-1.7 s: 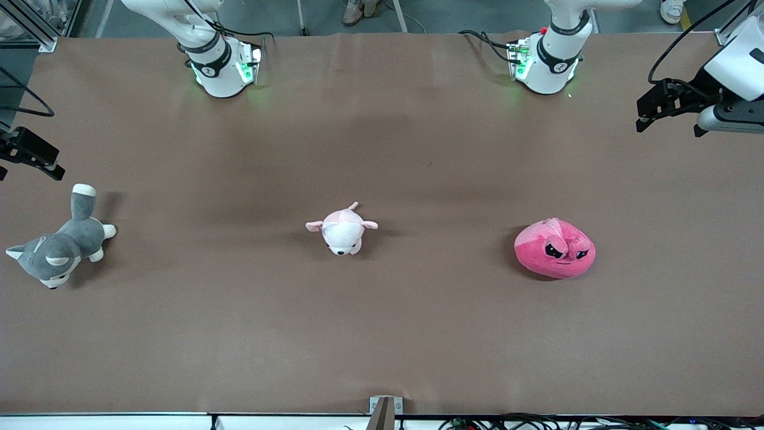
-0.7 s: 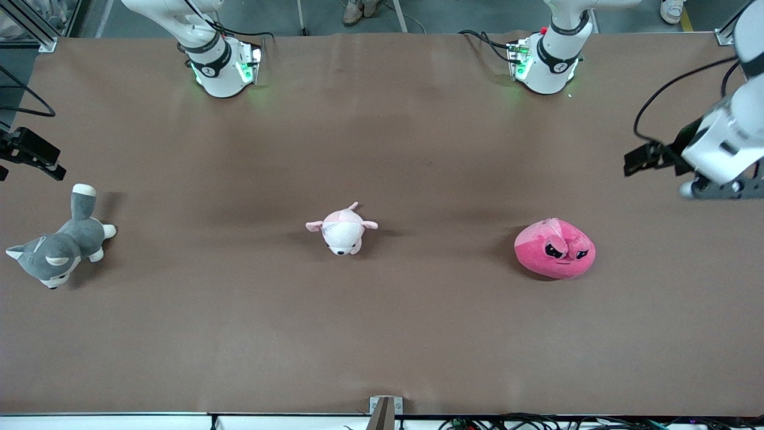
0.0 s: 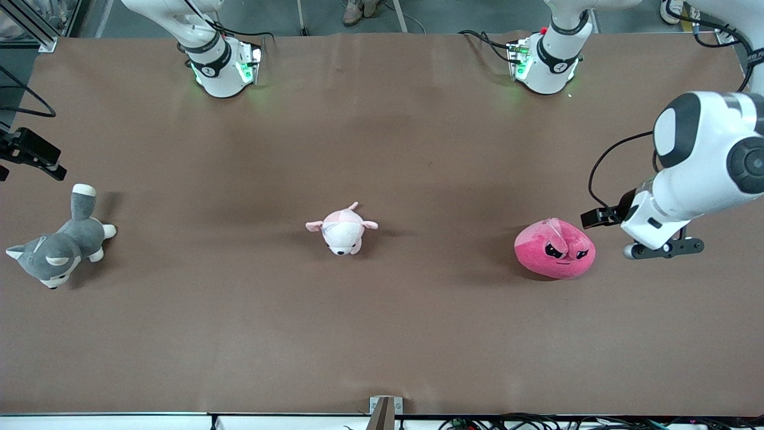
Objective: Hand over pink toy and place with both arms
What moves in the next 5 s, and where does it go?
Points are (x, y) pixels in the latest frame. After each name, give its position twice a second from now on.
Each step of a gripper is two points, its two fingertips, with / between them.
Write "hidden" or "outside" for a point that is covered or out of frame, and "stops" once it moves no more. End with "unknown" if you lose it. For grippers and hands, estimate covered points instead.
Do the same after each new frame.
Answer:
round bright pink plush toy: (555, 248) (556, 248) (556, 248) (556, 248) (536, 241) (515, 233) (456, 216) (385, 196) (335, 181) (326, 177) (324, 175)
robot's left gripper: (587, 225)/(626, 220) (576, 236)/(613, 238) (573, 241)/(608, 242) (576, 247)/(596, 248) (580, 248)/(584, 249) (554, 232)/(558, 232) (470, 197)/(474, 197) (373, 168)/(378, 167) (334, 151)/(339, 150) (326, 144)/(330, 144) (323, 142)/(328, 142)
robot's right gripper: (8, 177)/(62, 176) (8, 177)/(62, 176) (8, 177)/(62, 176) (7, 177)/(62, 176) (7, 177)/(61, 176) (8, 177)/(62, 176) (17, 178)/(71, 177) (38, 185)/(91, 182) (50, 186)/(99, 183) (130, 193)/(167, 185) (217, 190)/(248, 176)

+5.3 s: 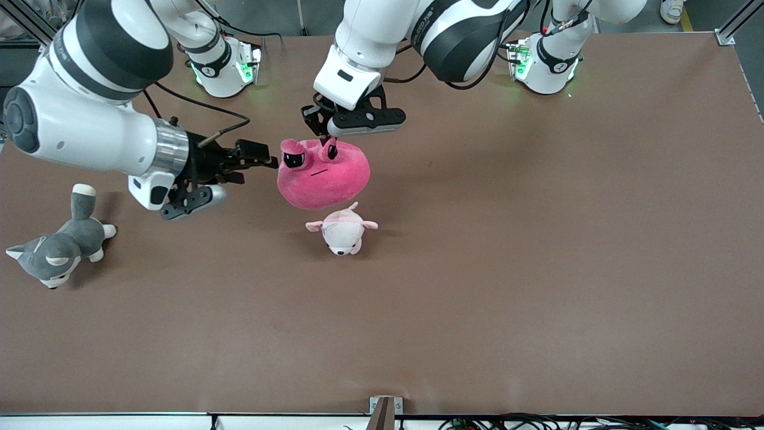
round bright pink plush toy: (323, 174) (323, 174) (323, 174) (323, 174) (323, 174) (323, 174) (323, 173) (287, 182) (247, 192) (208, 202) (189, 210)
robot's left gripper: (323, 142)/(328, 141) (323, 142)/(328, 141) (323, 142)/(328, 141) (323, 143)/(328, 142) (322, 142)/(326, 141) (321, 140)/(325, 140) (319, 141)/(326, 140) (307, 142)/(341, 138) (358, 157)/(400, 146) (488, 172)/(535, 161) (584, 168)/(639, 163)
robot's right gripper: (245, 178)/(276, 163) (264, 166)/(295, 150) (276, 157)/(304, 141) (280, 156)/(307, 140) (285, 158)/(310, 144) (293, 158)/(303, 152) (287, 161)/(292, 159) (284, 159)/(290, 156) (242, 169)/(248, 167) (184, 183)/(189, 182) (162, 195)/(167, 193)

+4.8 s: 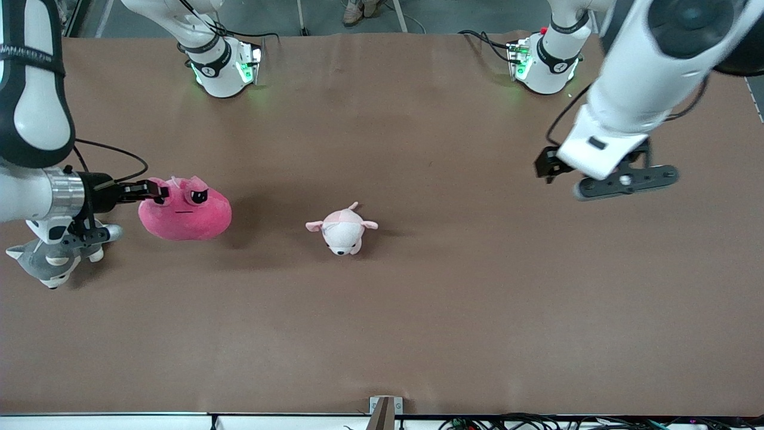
round bright pink plush toy: (185, 209) (195, 212) (204, 222) (198, 229) (196, 231) (200, 231) (202, 233) (202, 235) stops
robot's left gripper: (547, 178)/(597, 170) (630, 151)/(689, 152) (661, 124)/(721, 128) (657, 118)/(716, 122) (648, 122)/(705, 126) (648, 122)/(705, 127) (649, 122)/(706, 126) (649, 122)/(706, 126) (649, 121)/(706, 125) (650, 115)/(707, 119) (653, 109)/(712, 113)
robot's right gripper: (163, 192)/(168, 191) (168, 198)/(172, 196) (179, 209)/(182, 207) (174, 217)/(178, 216) (172, 218)/(176, 217) (177, 219)/(181, 218) (179, 223)/(182, 222) (178, 232)/(186, 229) (167, 236)/(187, 229) (148, 239)/(171, 230) (94, 231)/(123, 220)

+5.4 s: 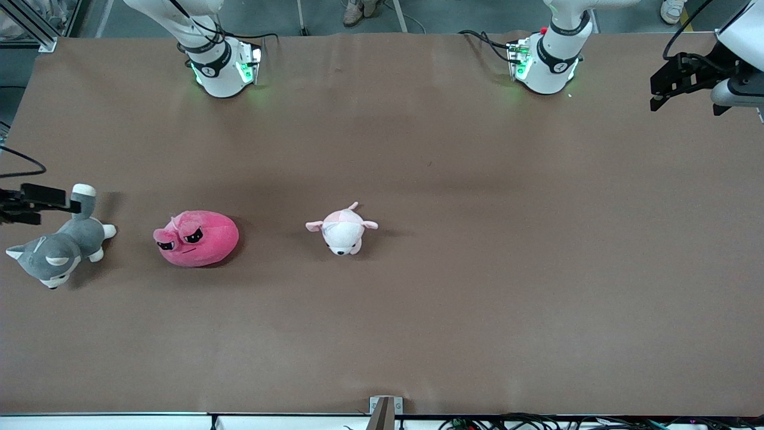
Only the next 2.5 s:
robot's left gripper: (655, 107)/(713, 110) (651, 113)/(708, 117) (641, 121)/(695, 125) (641, 120)/(694, 119) (641, 121)/(693, 120) (651, 121)/(705, 119)
robot's right gripper: (41, 219)/(79, 208) outside/(44, 197) outside/(34, 193) outside/(24, 186) outside/(45, 172) outside/(44, 161)

